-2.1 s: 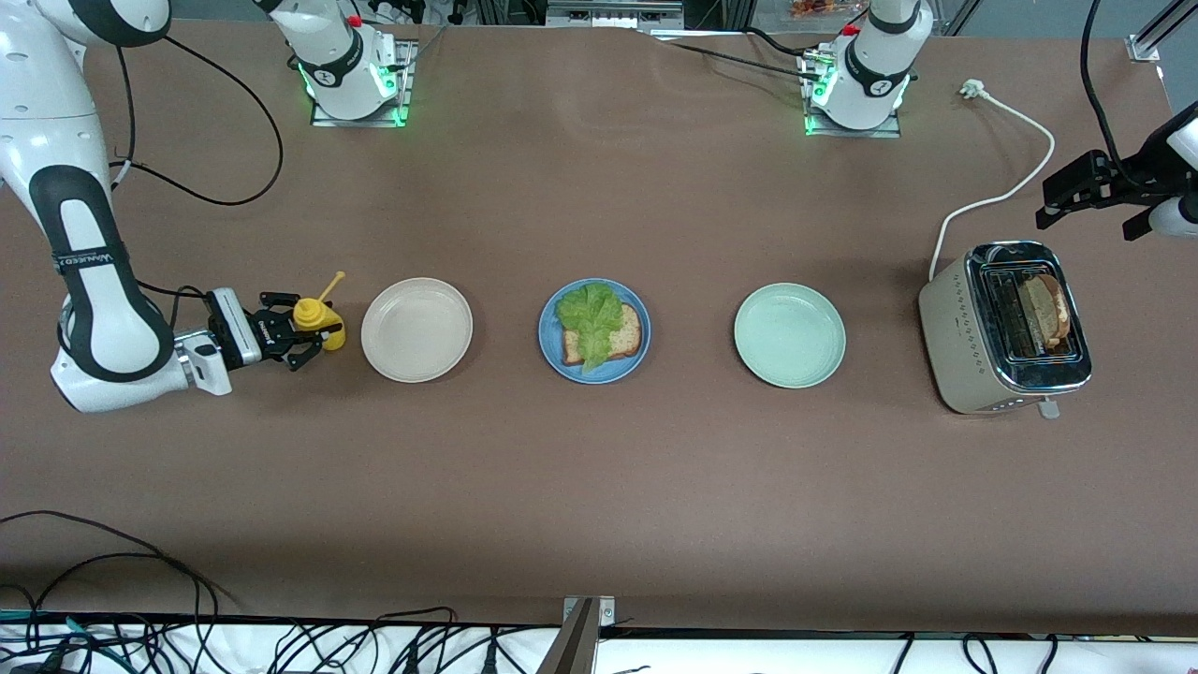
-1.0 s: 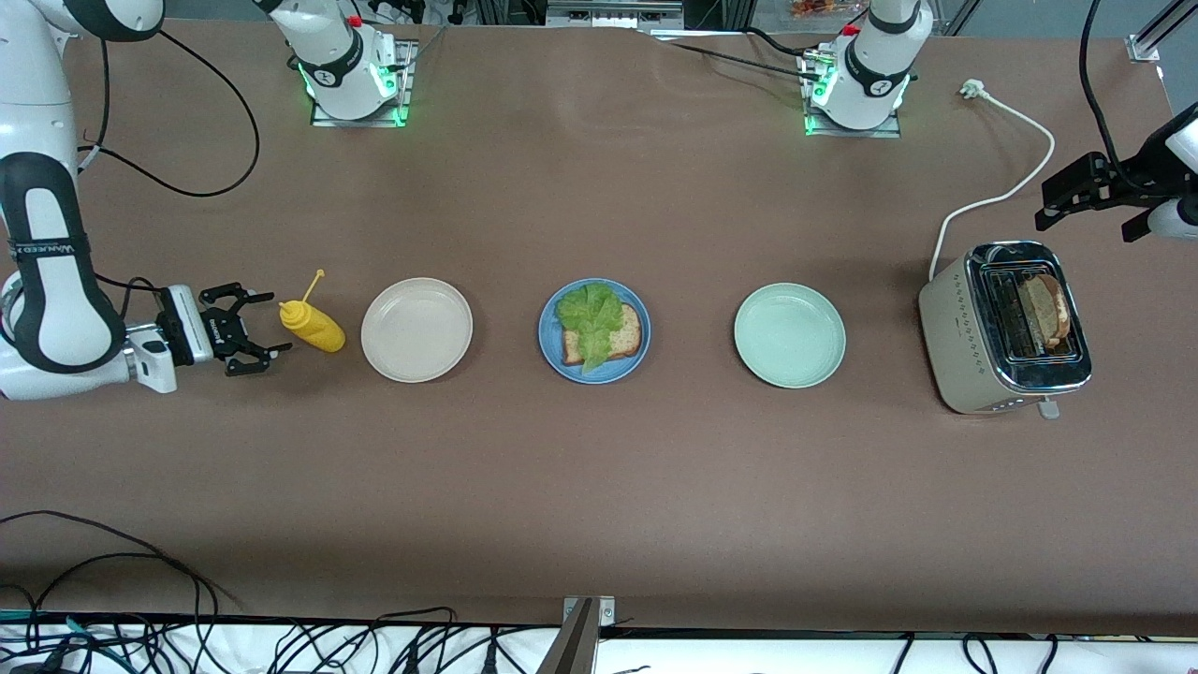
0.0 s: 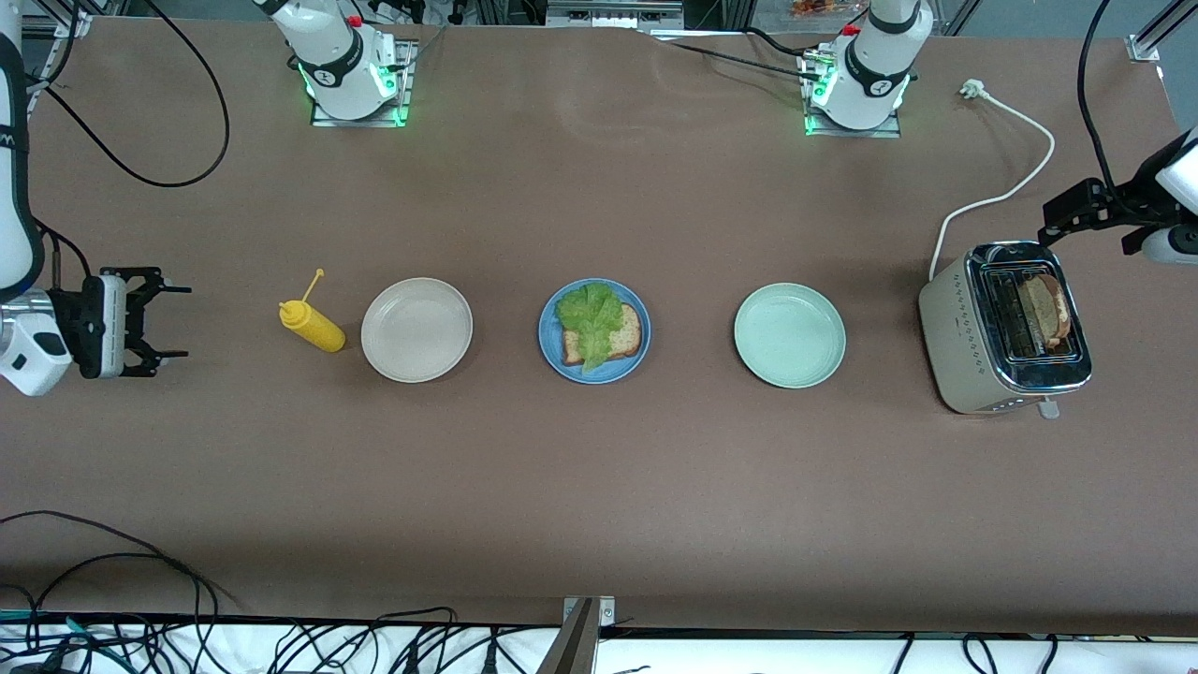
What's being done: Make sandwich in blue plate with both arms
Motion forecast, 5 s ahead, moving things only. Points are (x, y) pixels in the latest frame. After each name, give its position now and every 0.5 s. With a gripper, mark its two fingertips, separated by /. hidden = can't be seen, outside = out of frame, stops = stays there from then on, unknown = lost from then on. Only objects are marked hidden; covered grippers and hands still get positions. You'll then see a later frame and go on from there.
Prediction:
toasted bread slice: (1039, 311) (1039, 311) (1039, 311) (1039, 311) (1039, 311) (1039, 311) (1061, 315) (1060, 315) (969, 301) (840, 299) (711, 294)
robot's left gripper: (1044, 239)/(1123, 246) (1062, 258)/(1136, 261) (1058, 275)/(1127, 277) (1056, 296)/(1117, 294) (1037, 309)/(1088, 307) (1052, 312)/(1061, 312) (1082, 317)/(1090, 317) (1102, 296)/(1109, 297) (988, 283)/(995, 284) (847, 267)/(853, 268) (721, 261)/(726, 262)
robot's right gripper: (183, 350)/(187, 292) (161, 331)/(186, 276) (169, 293)/(224, 260) (141, 264)/(207, 262) (77, 220)/(147, 224) (59, 205)/(132, 210) (52, 218)/(129, 221) (51, 220)/(129, 223) (52, 242)/(129, 245) (43, 260)/(121, 264) (39, 268)/(118, 272)

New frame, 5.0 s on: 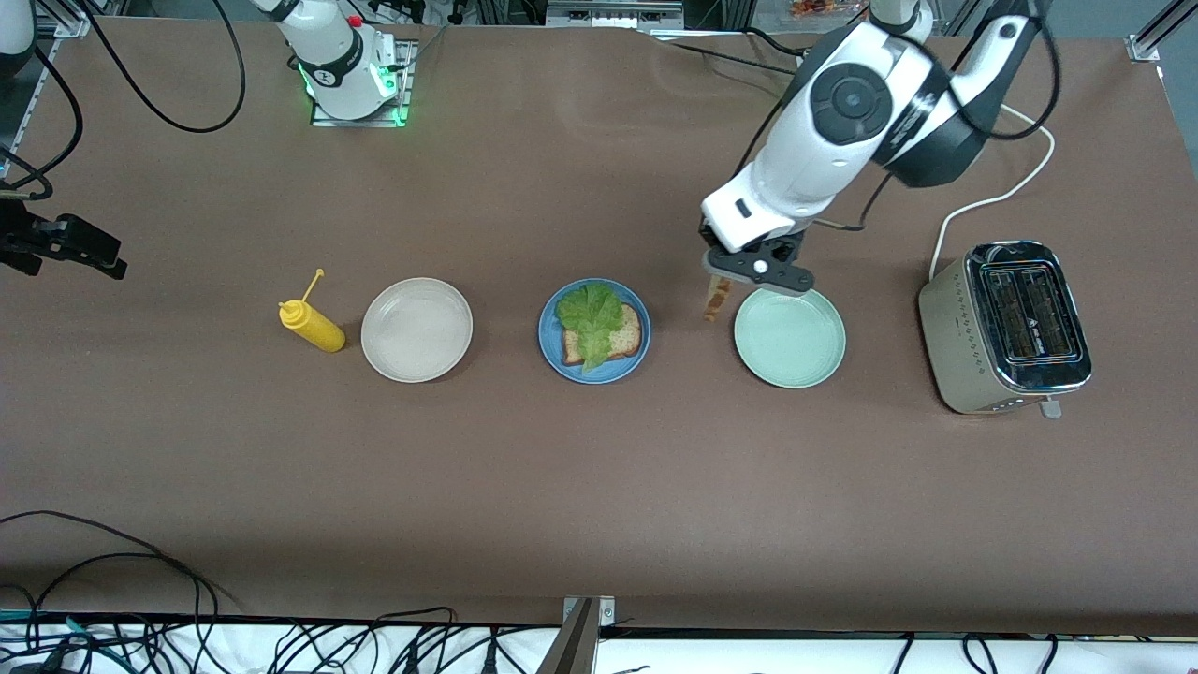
toasted bread slice: (717, 294) (630, 295) (585, 310) (579, 324) (582, 331) (588, 333) stops
robot's left gripper: (728, 260)/(733, 262) (642, 276)/(646, 277) (595, 300)/(599, 301) (591, 326)/(595, 327) (604, 325)/(608, 325) (614, 318)/(626, 320) (626, 332)/(653, 339) (691, 309)/(745, 322) (851, 268)/(919, 277) (971, 189)/(1046, 202) (1042, 164)/(1126, 173)

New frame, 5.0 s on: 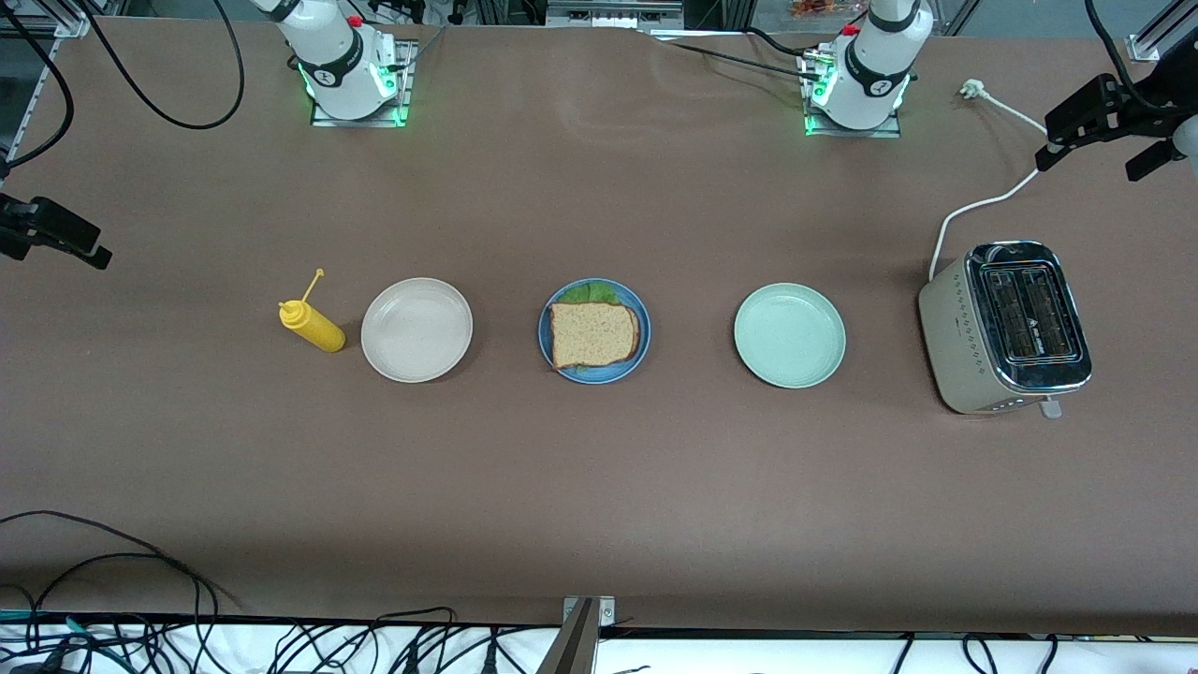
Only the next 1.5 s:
robot's left gripper: (1039, 163)/(1123, 172) (1026, 192)/(1108, 201) (1013, 205)/(1093, 215) (1010, 211)/(1090, 221)
robot's right gripper: (27, 253)/(103, 262) (28, 248)/(103, 257) (40, 227)/(117, 235) (51, 225)/(129, 231)

